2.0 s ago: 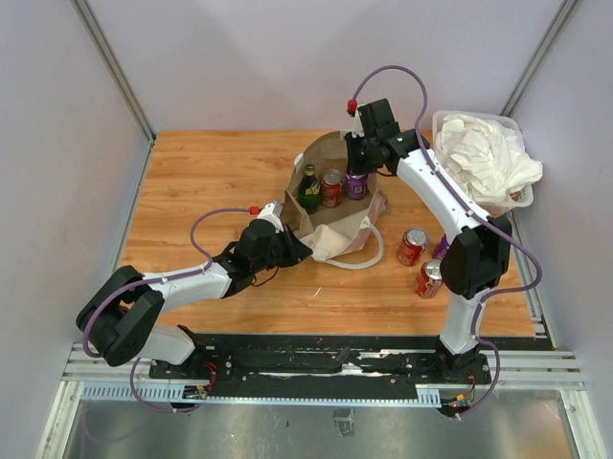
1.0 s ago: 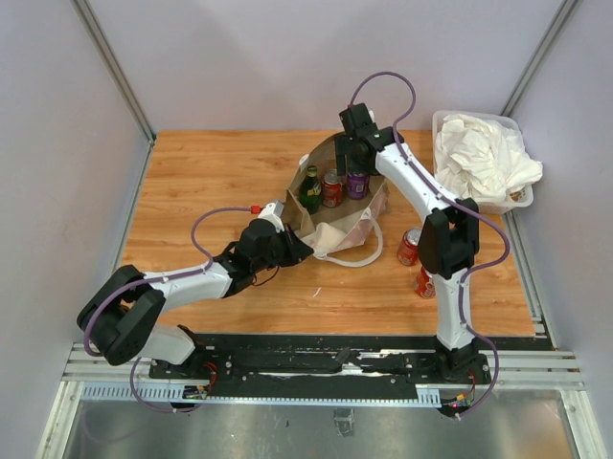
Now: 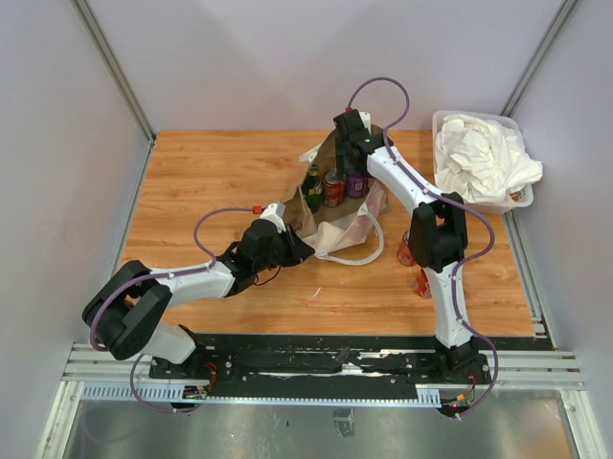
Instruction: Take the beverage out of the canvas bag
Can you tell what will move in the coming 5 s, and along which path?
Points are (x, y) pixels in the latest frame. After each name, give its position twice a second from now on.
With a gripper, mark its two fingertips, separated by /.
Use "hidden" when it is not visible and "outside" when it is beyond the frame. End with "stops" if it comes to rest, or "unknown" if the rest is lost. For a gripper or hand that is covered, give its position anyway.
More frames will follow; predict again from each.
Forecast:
purple soda can: (356, 182) (356, 181) (358, 182) (360, 185) (360, 184) (360, 184) (360, 184) (360, 185) (362, 186) (364, 180) (360, 164)
robot's right gripper: (348, 172)/(369, 171) (350, 171)/(369, 170) (352, 173)/(371, 173) (354, 180)/(372, 177) (354, 177)/(371, 174) (349, 177)/(375, 173) (350, 176)/(375, 174) (352, 177)/(373, 175) (353, 178)/(374, 175) (355, 170)/(378, 164) (349, 158)/(374, 149)

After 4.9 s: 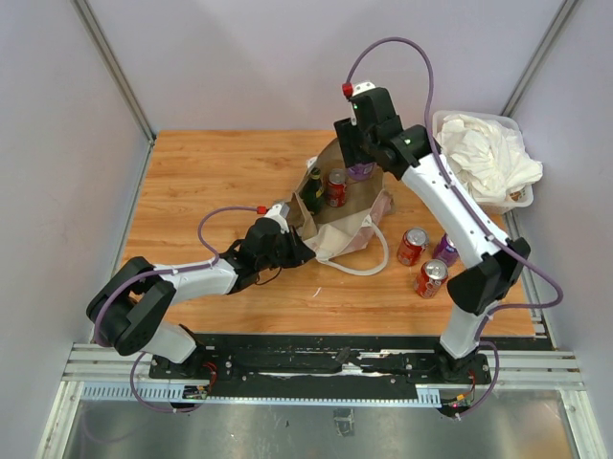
purple soda can: (360, 164) hidden (406, 265) (399, 272) stops
robot's left gripper: (314, 254)/(315, 254) (314, 254)/(314, 253) (312, 253)/(313, 253) (310, 251)/(311, 251) (302, 247)/(303, 247) (302, 248)/(303, 248) (302, 248)/(303, 248) (303, 249)/(304, 249) (302, 243)/(303, 243) (300, 239)/(301, 239) (301, 238)/(302, 238)
robot's right gripper: (350, 155)/(375, 146) (388, 206)/(416, 198) (399, 252)/(425, 247) (387, 265)/(412, 259) (385, 267)/(409, 262) (381, 267)/(414, 261) (373, 221)/(409, 215) (331, 185)/(359, 174) (333, 183)/(359, 174) (325, 183)/(352, 174) (330, 182)/(356, 175)

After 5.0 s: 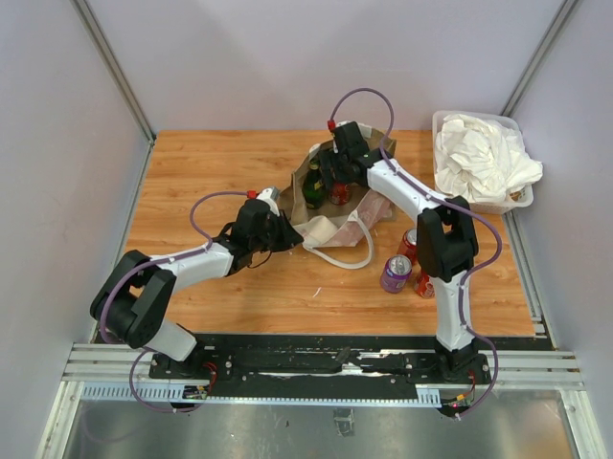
red cola can: (340, 186) (340, 185) (342, 182) (345, 179) (339, 168) (379, 208) (390, 227) (388, 238) (385, 246) (386, 248) (389, 251)
robot's right gripper: (331, 182)/(356, 175) (329, 180)/(353, 174) (331, 180)/(351, 175) (334, 174)/(354, 167) (332, 155)/(356, 144) (373, 201)/(398, 192) (381, 217)/(406, 211) (374, 226)/(397, 221) (373, 240)/(396, 235) (374, 240)/(397, 236) (375, 220)/(407, 215)

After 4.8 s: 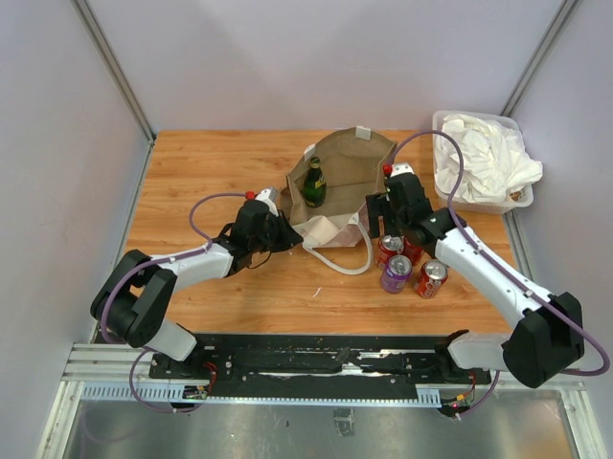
robot's right gripper: (375, 225)/(406, 220) (367, 193)/(398, 186) (358, 189)/(385, 181) (383, 231)/(413, 226) (387, 258)/(418, 254) (386, 263)/(409, 259) (390, 266)/(409, 263) (388, 274)/(421, 268) (370, 224)/(402, 216) (327, 182)/(353, 171) (302, 172)/(325, 161)

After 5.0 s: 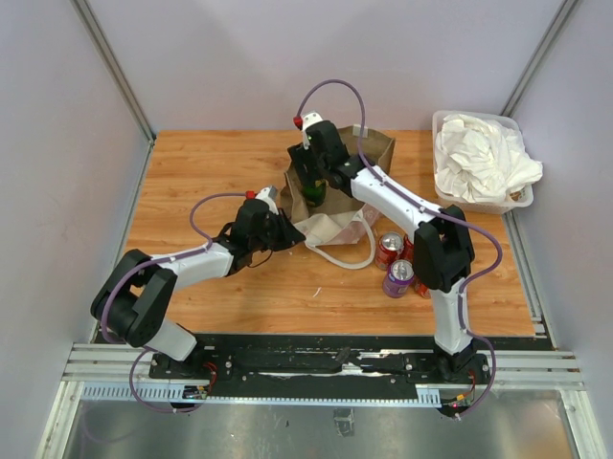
canvas bag: (339, 187) (336, 184) (335, 183) (334, 183) (334, 181) (335, 175) (338, 169) stops
green glass bottle: (313, 184) (312, 182) (312, 181) (315, 177) (332, 164) (374, 231) (381, 250) (369, 266) (363, 268) (357, 266) (356, 266)
robot's left gripper: (303, 236)/(304, 236) (302, 233)/(303, 233) (302, 232)/(303, 232) (301, 230)/(302, 230) (299, 225)/(301, 225) (293, 218)/(296, 217) (282, 214)/(294, 210) (259, 221)/(283, 211) (239, 226)/(266, 217) (236, 231)/(264, 223) (236, 234)/(265, 226)
robot's right gripper: (301, 172)/(324, 161) (303, 166)/(322, 158) (306, 164)/(314, 160) (307, 160)/(315, 156) (324, 136)/(335, 129) (363, 206)/(373, 199) (368, 225)/(379, 219) (358, 243)/(367, 238) (356, 247)/(365, 242) (344, 249)/(365, 239) (345, 239)/(379, 225)

